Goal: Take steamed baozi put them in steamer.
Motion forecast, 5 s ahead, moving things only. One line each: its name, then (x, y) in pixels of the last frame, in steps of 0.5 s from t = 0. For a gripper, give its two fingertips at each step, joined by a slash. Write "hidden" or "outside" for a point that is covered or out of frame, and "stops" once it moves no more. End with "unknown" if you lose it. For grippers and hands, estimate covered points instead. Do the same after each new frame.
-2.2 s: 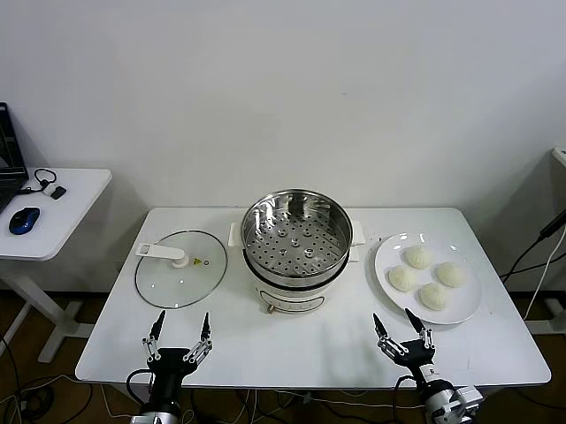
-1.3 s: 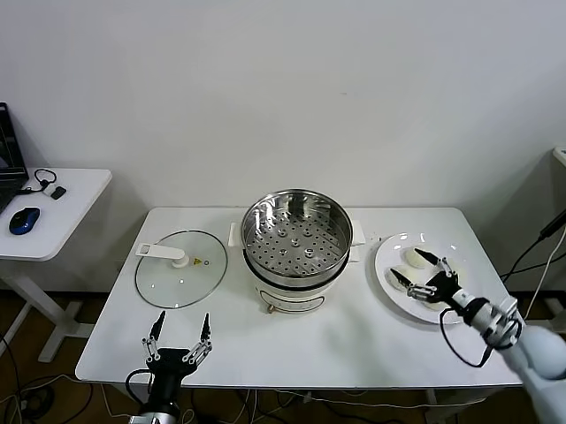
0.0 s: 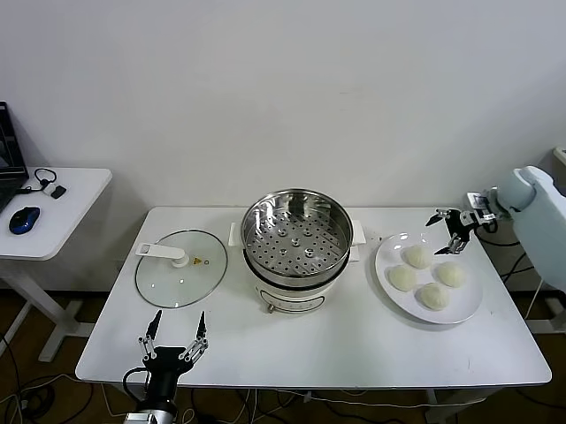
white baozi: (417, 256) (417, 256) (417, 256) (419, 256) (418, 255) (420, 248) (412, 229) (380, 199) (343, 187) (322, 198) (301, 208)
right gripper: (434, 254)/(425, 225) (428, 264)/(417, 238) (424, 268)/(414, 242) (422, 270)/(414, 244) (420, 267)/(413, 245) (422, 260)/(416, 239) (415, 241)/(407, 220) (385, 210)/(372, 189) (352, 195)/(334, 179) (333, 202)/(312, 192) (314, 209)/(289, 206)

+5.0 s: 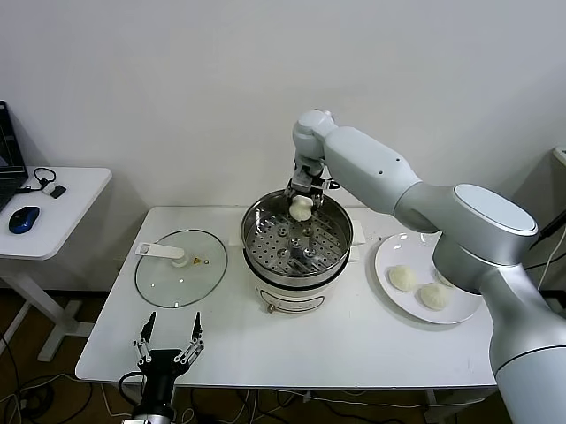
right gripper: (314, 209)/(289, 206) (317, 210)/(291, 203) (321, 210)/(292, 200) (325, 210)/(294, 197) (374, 198)/(353, 174) (415, 229)/(398, 203) (415, 253)/(399, 228) (415, 278)/(400, 253) (411, 291)/(397, 264) (408, 291)/(396, 265) (407, 288)/(397, 264)

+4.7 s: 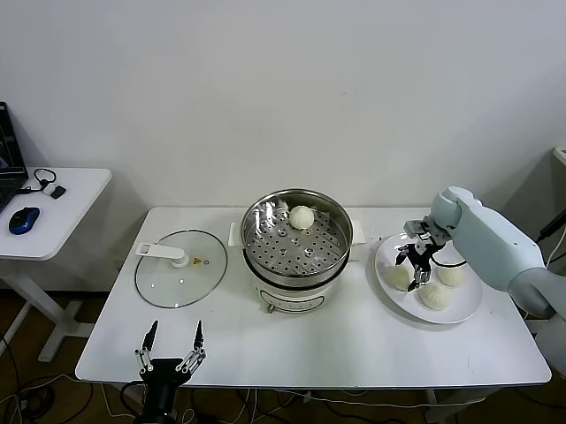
white baozi: (401, 277) (400, 275) (398, 250) (380, 214) (343, 203) (300, 212) (272, 224) (271, 231) (270, 236) stops
right gripper: (408, 291)/(396, 265) (406, 287)/(397, 264) (404, 262)/(394, 239) (386, 226)/(376, 202) (349, 216)/(340, 191) (305, 225)/(297, 200) (277, 237)/(269, 213) (276, 243)/(268, 219) (276, 248)/(266, 223) (280, 245)/(267, 221) (303, 231)/(289, 206)

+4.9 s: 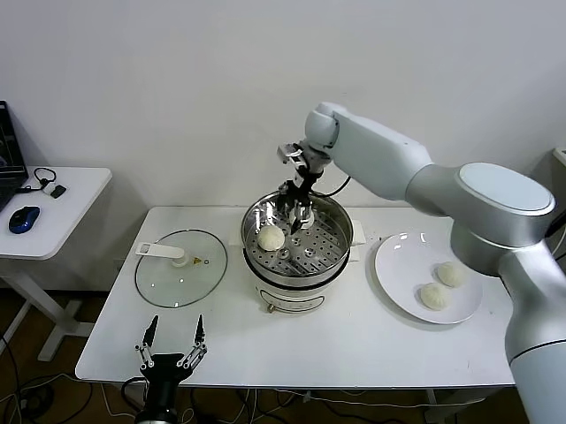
white baozi: (434, 296) (434, 296) (434, 296) (434, 296) (434, 296) (434, 296) (434, 296) (434, 296) (434, 295) (435, 292) (419, 263)
right gripper: (291, 234)/(279, 209) (350, 219)/(332, 194) (417, 241)/(395, 214) (451, 275)/(426, 248) (460, 297)/(436, 270) (452, 304)/(431, 277) (444, 308)/(425, 281) (442, 310)/(424, 284) (441, 308)/(426, 283) (441, 305)/(427, 281) (426, 275)/(410, 252)

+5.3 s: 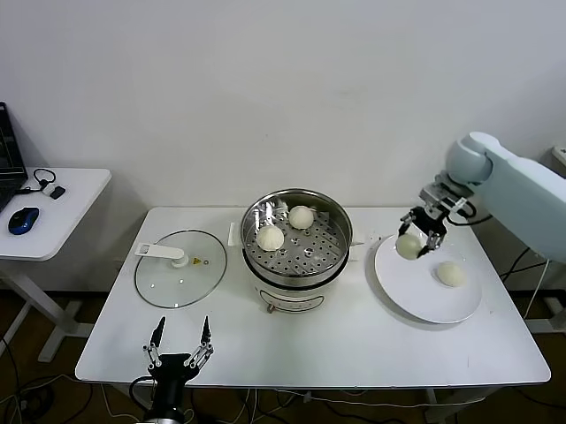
white baozi: (409, 246) (364, 215) (309, 222) (298, 243) (293, 260) stops
right gripper: (417, 257)/(400, 234) (375, 223)/(352, 206) (323, 224)/(294, 216) (313, 242)/(284, 236) (309, 259)/(279, 254) (311, 267)/(275, 261) (314, 256)/(279, 250) (359, 250)/(330, 237) (405, 244)/(382, 225) (450, 238)/(433, 212) (459, 259)/(443, 233)

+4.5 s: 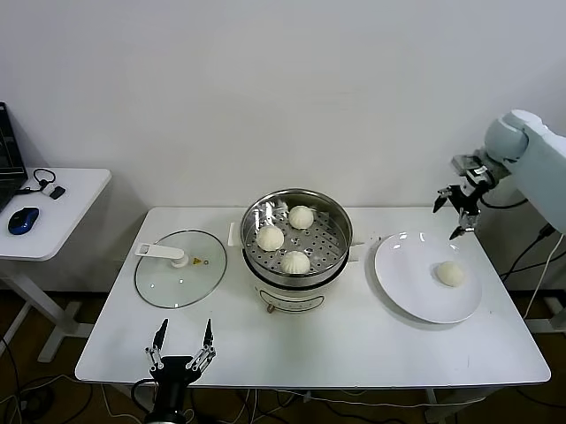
white baozi: (451, 274) (451, 274) (451, 274) (451, 274) (451, 274) (451, 272) (451, 260) (429, 234) (384, 214) (342, 210) (327, 223)
right gripper: (450, 238)/(433, 212) (459, 259)/(443, 233) (467, 280)/(453, 254) (462, 284)/(447, 258) (457, 287)/(443, 261) (455, 284)/(444, 260) (455, 274)/(443, 249) (436, 247)/(420, 223) (393, 226)/(374, 204) (352, 222)/(335, 198) (334, 236)/(319, 211)

